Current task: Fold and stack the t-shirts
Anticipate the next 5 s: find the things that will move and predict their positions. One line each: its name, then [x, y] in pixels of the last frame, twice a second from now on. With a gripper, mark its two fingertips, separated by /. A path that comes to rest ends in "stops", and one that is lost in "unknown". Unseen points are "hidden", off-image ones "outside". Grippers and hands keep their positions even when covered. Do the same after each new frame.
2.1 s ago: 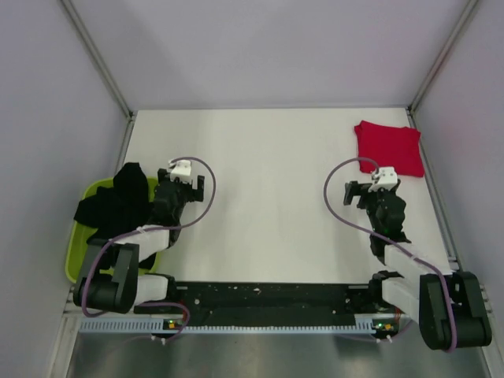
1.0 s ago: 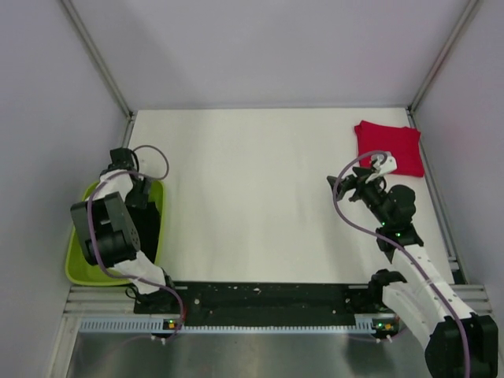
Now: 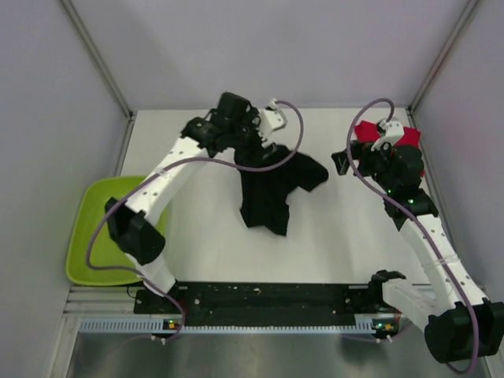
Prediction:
black t-shirt: [276, 185] [282, 197] [281, 185] [291, 162] [289, 159] [280, 153] [282, 166] [275, 116] [289, 109] [288, 162] [291, 166]
robot's left gripper: [252, 138]/[263, 160] [228, 157]/[241, 176] [203, 171]/[219, 188] [223, 159]/[234, 179] [236, 159]/[236, 159] [181, 114]/[181, 114] [162, 130]/[162, 130] [166, 57]/[166, 57] [181, 128]/[188, 141] [196, 185]/[198, 206] [205, 154]/[207, 172]
robot's right gripper: [334, 154]/[360, 151] [324, 193]/[346, 193] [306, 140]/[308, 139] [312, 145]/[330, 140] [323, 178]/[323, 178] [354, 120]/[354, 119] [364, 125]/[365, 125] [360, 35]/[360, 35] [358, 124]/[359, 124] [341, 199]/[355, 202] [343, 209]/[367, 214]

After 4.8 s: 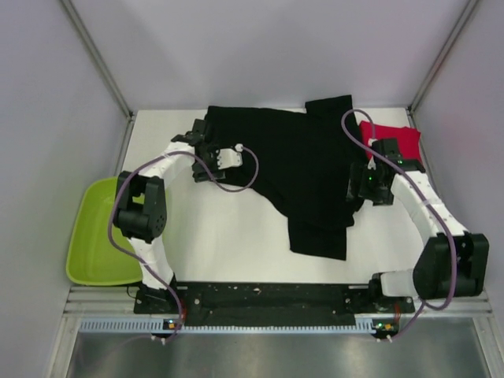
black t-shirt: [291, 165] [291, 166] [291, 167] [288, 161] [279, 177] [274, 191] [274, 191] [273, 186] [273, 183] stops
robot's left gripper: [202, 160]/[205, 179] [212, 140]/[215, 158] [216, 161]/[217, 163] [198, 184]/[198, 184] [179, 226]/[179, 226] [172, 220]/[172, 220] [179, 209]/[179, 209] [183, 201]/[183, 201] [176, 182]/[183, 194] [174, 222]/[178, 237] [178, 226]/[178, 226]
robot's right gripper: [349, 199]/[373, 203] [334, 248]/[356, 253] [341, 248]/[341, 248] [352, 203]/[352, 203] [360, 226]/[360, 226] [356, 225]/[356, 225] [346, 188]/[347, 188] [343, 168]/[344, 168] [339, 158]/[340, 158] [341, 175]/[357, 174] [349, 229]/[361, 232]

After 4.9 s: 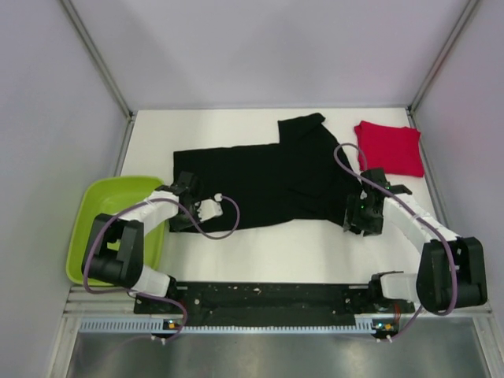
black t-shirt: [272, 181] [272, 184] [272, 190] stops
robot's left gripper: [178, 227]/[179, 227] [170, 219]/[170, 219] [166, 224]/[167, 228] [200, 179]/[201, 191] [299, 205]/[299, 213] [318, 221]/[317, 230] [320, 216]/[320, 219] [320, 222]/[319, 229] [321, 222]/[321, 222] [306, 193]/[306, 193] [284, 173]/[291, 185]
robot's right gripper: [346, 229]/[364, 233] [363, 224]/[364, 225] [364, 240]/[369, 243] [367, 197]/[370, 198] [347, 229]/[347, 229] [347, 228]/[347, 228] [347, 228]/[348, 228] [348, 228]/[348, 228] [348, 229]/[348, 229] [348, 229]/[348, 229] [344, 216]/[351, 220]

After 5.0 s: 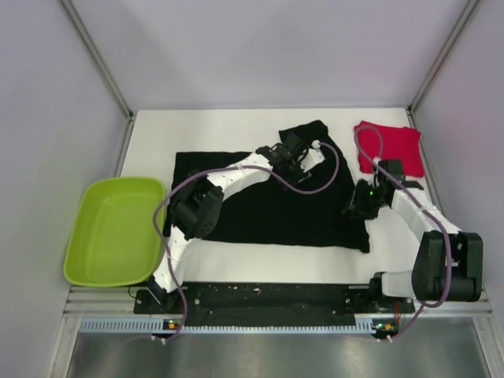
black t-shirt: [272, 193] [272, 193] [272, 193] [272, 193] [272, 194] [270, 195] [269, 195] [269, 195] [267, 206] [266, 212] [266, 215]
robot's left gripper: [283, 172]/[290, 184] [200, 129]/[210, 142] [175, 142]/[185, 155] [181, 156]/[184, 162] [184, 159]/[185, 161] [171, 136]/[186, 144] [177, 156]/[185, 159] [184, 160]/[184, 160] [173, 159]/[173, 159] [171, 189]/[171, 189] [168, 190]/[169, 190]
robot's right gripper: [343, 211]/[351, 215] [334, 105]/[347, 110] [310, 122]/[319, 128] [306, 132]/[307, 132] [310, 127]/[310, 127] [312, 139]/[312, 139] [311, 136]/[311, 137] [314, 139]/[314, 139] [326, 174]/[326, 174] [336, 217]/[337, 218] [338, 220]/[339, 220]

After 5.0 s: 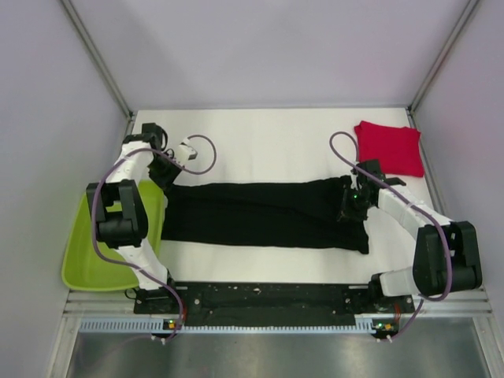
black t-shirt: [266, 215] [266, 215] [266, 215] [268, 211] [269, 209] [269, 209] [269, 209] [265, 205] [265, 207] [268, 210] [268, 210]
robot's left gripper: [168, 190]/[169, 191] [167, 164]/[173, 172] [185, 163]/[194, 173] [181, 190]/[188, 199] [187, 179]/[191, 184] [182, 201]/[188, 209] [178, 210]/[180, 213] [171, 177]/[171, 177] [168, 199]/[168, 199] [168, 192]/[172, 204] [182, 170]/[188, 180]
robot's right gripper: [338, 220]/[340, 221] [345, 205]/[359, 208] [339, 177]/[351, 179] [352, 178]/[352, 178] [359, 174]/[373, 178] [351, 211]/[366, 216] [336, 206]/[344, 209] [348, 195]/[348, 195] [349, 208]/[349, 208] [347, 211]/[357, 214] [359, 218]/[371, 222]

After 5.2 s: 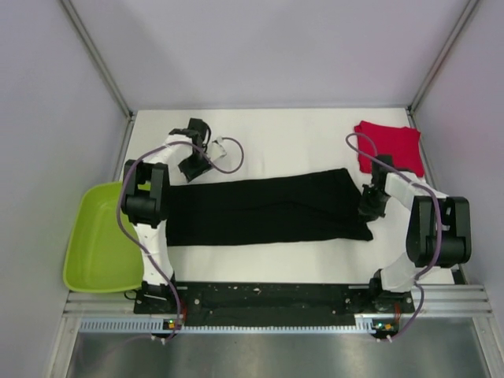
black t-shirt: [268, 210] [264, 202] [266, 199] [275, 197] [272, 198] [272, 198] [275, 199] [281, 198] [284, 191] [284, 179] [284, 173]
robot's left gripper: [184, 173]/[190, 181] [187, 204]/[188, 207] [208, 239]/[208, 243] [229, 244]/[229, 254] [203, 211]/[206, 223] [211, 245]/[208, 261] [225, 257]/[217, 274] [227, 270]/[220, 282] [237, 243]/[237, 243] [253, 185]/[253, 185] [256, 177]/[256, 177]
robot's right gripper: [361, 221]/[362, 222] [353, 181]/[354, 182] [318, 135]/[318, 135] [323, 108]/[337, 113] [288, 151]/[300, 134] [275, 289]/[264, 268] [279, 283]/[278, 283] [293, 288]/[293, 287] [292, 251]/[292, 250] [304, 196]/[304, 196] [311, 180]/[311, 180]

